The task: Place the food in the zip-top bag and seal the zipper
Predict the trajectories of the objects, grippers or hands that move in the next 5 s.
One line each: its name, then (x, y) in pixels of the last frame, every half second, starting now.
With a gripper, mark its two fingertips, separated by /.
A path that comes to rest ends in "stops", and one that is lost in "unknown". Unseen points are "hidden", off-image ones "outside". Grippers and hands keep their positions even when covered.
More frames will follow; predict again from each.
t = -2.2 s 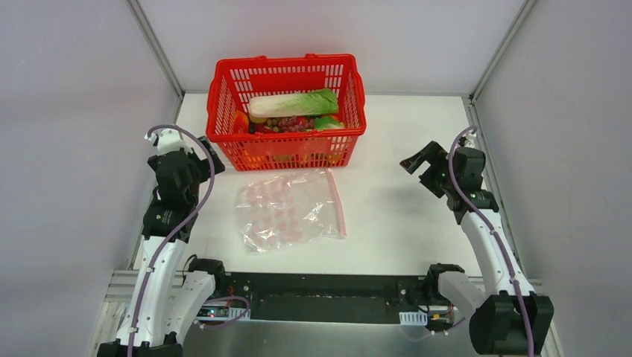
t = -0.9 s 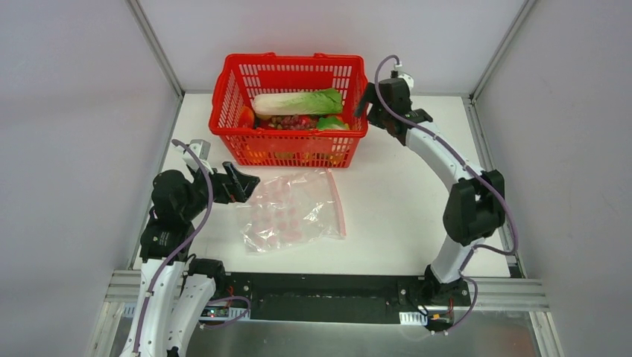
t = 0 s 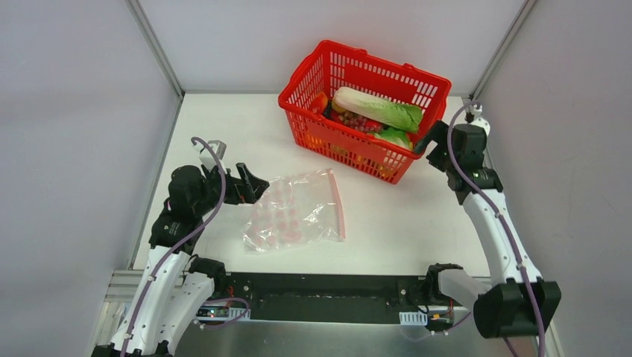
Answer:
clear zip-top bag: (290, 209) (290, 209) (290, 209) (290, 209) (291, 209) (294, 211) (297, 218) (296, 222) (294, 222) (289, 224) (283, 227)
robot's left gripper: (245, 180)/(269, 181) (245, 181)/(268, 180) (247, 182)/(268, 179) (248, 186)/(267, 183) (249, 191)/(268, 188) (250, 193)/(268, 190) (260, 198)/(278, 196) (286, 211)/(303, 213) (282, 218)/(298, 219) (282, 219)/(297, 220) (287, 215)/(302, 216)
robot's right gripper: (418, 144)/(442, 159) (416, 138)/(437, 149) (340, 211)/(353, 209) (334, 215)/(349, 218) (335, 211)/(341, 213) (340, 211)/(342, 211) (339, 213)/(340, 213) (343, 218)/(346, 218) (337, 218)/(343, 220) (338, 216)/(339, 216) (332, 219)/(332, 219)

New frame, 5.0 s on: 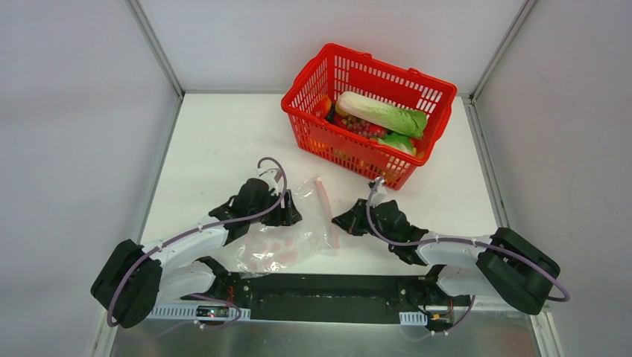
clear zip-top bag: (283, 227) (278, 228) (276, 229) (273, 230) (270, 227) (267, 220) (268, 218) (271, 216) (274, 215) (276, 216) (270, 209)
robot's left gripper: (287, 216)/(302, 217) (311, 196)/(329, 196) (307, 208)/(321, 209) (315, 209)/(315, 209) (314, 209)/(315, 209) (313, 208)/(313, 208) (311, 208)/(312, 208) (299, 207)/(301, 207) (298, 217)/(301, 218) (291, 209)/(291, 209) (279, 205)/(280, 205)
robot's right gripper: (332, 219)/(332, 219) (324, 225)/(324, 225) (322, 224)/(322, 224) (322, 224)/(323, 224) (329, 207)/(341, 208) (317, 214)/(328, 216) (312, 209)/(320, 211) (318, 212)/(318, 212) (311, 218)/(311, 218) (316, 220)/(316, 220) (312, 215)/(312, 215)

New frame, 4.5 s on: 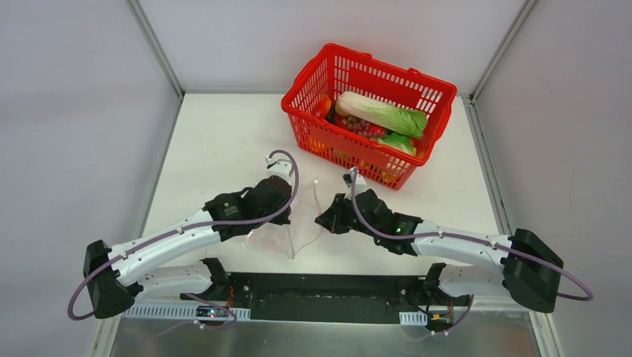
clear zip-top bag: (276, 216) (269, 209) (262, 201) (260, 197) (260, 193) stops
napa cabbage: (382, 113) (382, 113) (382, 113) (382, 113) (382, 113) (382, 112) (382, 111) (384, 110) (384, 103) (383, 89) (372, 105)
robot's left gripper: (290, 209)/(291, 209) (279, 205)/(280, 205) (269, 185)/(269, 185) (269, 186)/(270, 186) (284, 185)/(284, 185) stops
robot's right gripper: (316, 220)/(316, 220) (312, 214)/(312, 214) (311, 185)/(311, 185) (299, 183)/(314, 183) (367, 81)/(389, 85) (367, 124)/(387, 121) (365, 124)/(385, 119) (382, 120)/(401, 105) (391, 119)/(402, 107) (382, 105)/(397, 93) (370, 109)/(382, 102)

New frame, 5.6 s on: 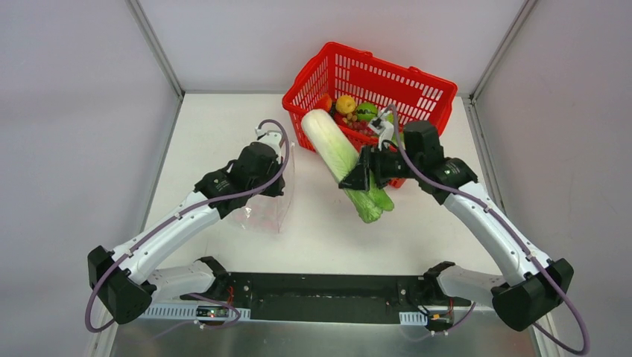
clear zip-top bag: (263, 190) (264, 192) (264, 193) (264, 193) (265, 193) (267, 194) (270, 196) (272, 200) (271, 201) (271, 199) (273, 191)
napa cabbage: (347, 165) (343, 189) (340, 202) (344, 204) (350, 203) (349, 205) (343, 208) (342, 212) (342, 216) stops
robot's left gripper: (284, 182)/(285, 182) (289, 185)/(290, 185) (291, 185)/(291, 186) (292, 185)/(293, 185) (300, 181)/(301, 181) (300, 182)/(300, 182) (302, 188)/(302, 188) (303, 190)/(303, 190) (302, 189)/(302, 189) (300, 185)/(300, 185) (306, 179)/(307, 179)
robot's right gripper: (341, 184)/(352, 180) (336, 215)/(351, 210) (334, 219)/(348, 214) (340, 226)/(355, 221) (343, 223)/(360, 217) (341, 218)/(357, 213) (333, 225)/(347, 222) (335, 233)/(348, 228) (337, 237)/(349, 231) (340, 242)/(353, 236) (340, 239)/(354, 233)

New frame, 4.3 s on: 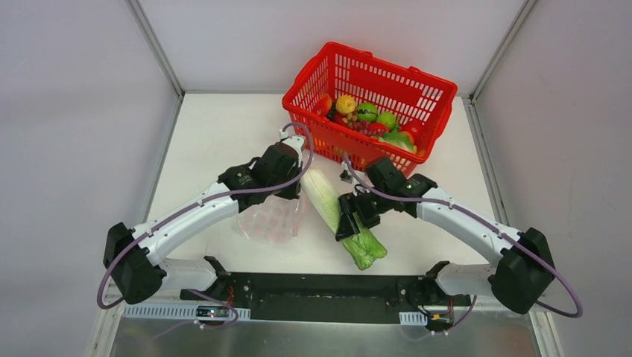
clear zip-top bag: (271, 202) (272, 194) (272, 187) (264, 184) (260, 185) (257, 188) (261, 195) (266, 203) (264, 206) (263, 209) (257, 199)
napa cabbage: (342, 218) (344, 217) (347, 216) (353, 188) (346, 167) (335, 196) (335, 221) (326, 224) (316, 228) (306, 232) (315, 228)
robot's left gripper: (300, 187)/(301, 187) (303, 180)/(304, 180) (298, 177)/(299, 177) (282, 178)/(283, 178) (281, 176)/(282, 176) (267, 178)/(267, 179) (285, 191)/(285, 191) (295, 199)/(295, 199) (295, 203)/(295, 203) (289, 201)/(290, 202) (257, 191)/(257, 192)
robot's right gripper: (338, 239)/(350, 233) (341, 244)/(355, 238) (344, 233)/(359, 228) (341, 220)/(357, 215) (340, 143)/(358, 140) (330, 229)/(345, 225) (331, 231)/(348, 228) (322, 215)/(346, 212) (293, 214)/(304, 215) (297, 207)/(297, 207) (309, 194)/(309, 194)

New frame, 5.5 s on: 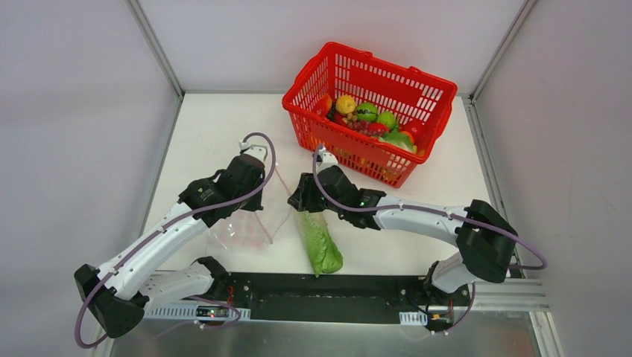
clear zip-top bag: (251, 208) (249, 208) (249, 207) (249, 205) (249, 206) (250, 206) (253, 205) (256, 205) (255, 212) (256, 223) (256, 224)
napa cabbage: (315, 228) (315, 228) (315, 228) (314, 229) (322, 227) (312, 231) (313, 240) (315, 239) (318, 240) (323, 242) (328, 246)
robot's left gripper: (258, 197)/(259, 197) (264, 196)/(264, 196) (269, 197)/(269, 197) (269, 196)/(270, 197) (269, 198)/(269, 198) (272, 198)/(272, 198) (273, 198)/(273, 198) (279, 199)/(280, 200) (297, 211)/(297, 211) (298, 214)/(298, 214) (296, 205)/(297, 205)
robot's right gripper: (289, 200)/(299, 199) (299, 211)/(320, 207) (306, 229)/(331, 224) (310, 233)/(321, 230) (318, 232)/(328, 229) (309, 241)/(318, 236) (311, 247)/(320, 240) (313, 245)/(323, 238) (315, 235)/(325, 229) (322, 236)/(328, 232) (325, 242)/(331, 236)

